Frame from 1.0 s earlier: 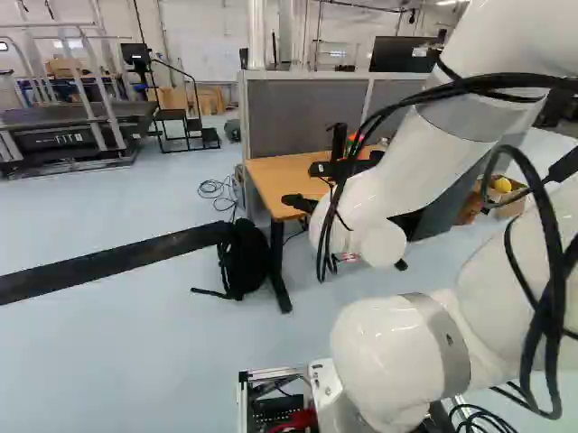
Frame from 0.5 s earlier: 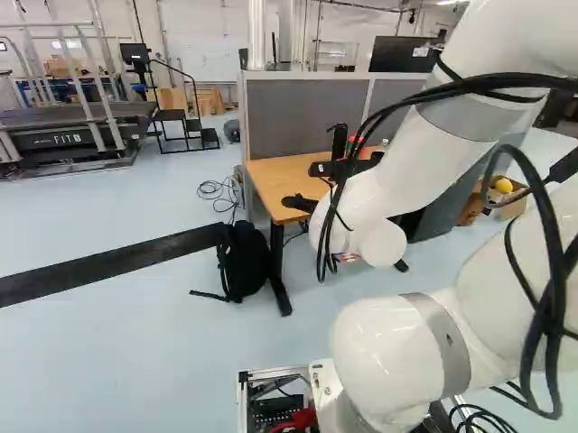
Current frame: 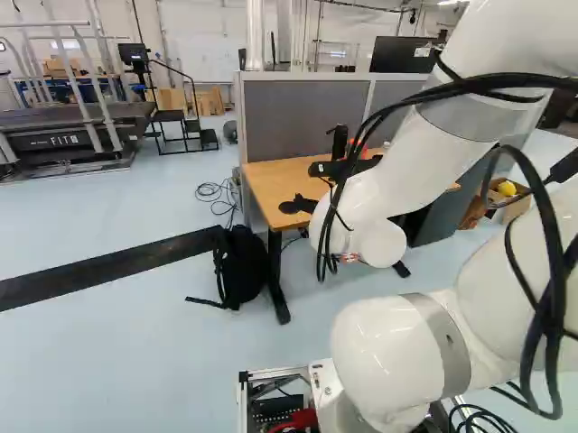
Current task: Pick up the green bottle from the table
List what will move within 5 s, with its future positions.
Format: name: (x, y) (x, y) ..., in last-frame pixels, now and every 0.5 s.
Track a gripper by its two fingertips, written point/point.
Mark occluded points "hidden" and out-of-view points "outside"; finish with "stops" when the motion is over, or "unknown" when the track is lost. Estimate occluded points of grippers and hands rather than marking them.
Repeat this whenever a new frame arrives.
green bottle with orange cap: (352, 157) (350, 165) hidden hidden hidden hidden hidden hidden (350, 189) stops
robot's right gripper: (295, 193)/(335, 192) (295, 193)/(335, 192) (295, 193)/(335, 192) (295, 193)/(335, 192) (297, 188)/(335, 188) (313, 185)/(351, 192) (317, 179)/(354, 189) (317, 173)/(352, 183) (324, 171)/(356, 183) (331, 168)/(361, 181) (345, 173)/(349, 175)

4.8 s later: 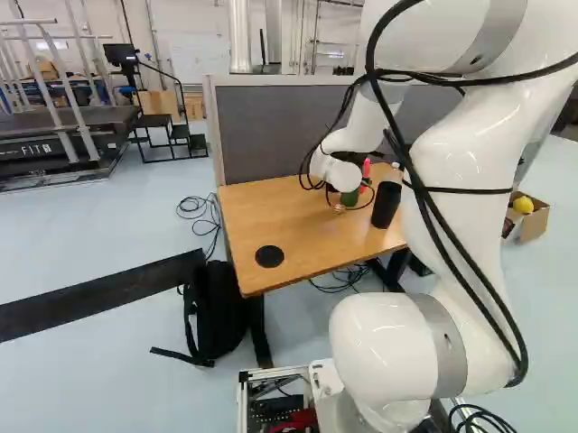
green bottle with orange cap: (350, 189) (347, 185) (345, 182) hidden hidden hidden hidden hidden hidden hidden (322, 204)
robot's right gripper: (336, 170)/(358, 178) (347, 173)/(348, 173) (348, 166)/(349, 167) (348, 161)/(348, 161) (347, 155)/(348, 156) (345, 157)/(346, 157) (341, 161)/(342, 161) (332, 169)/(333, 170) (321, 181)/(322, 181) (315, 189)/(315, 189) unknown

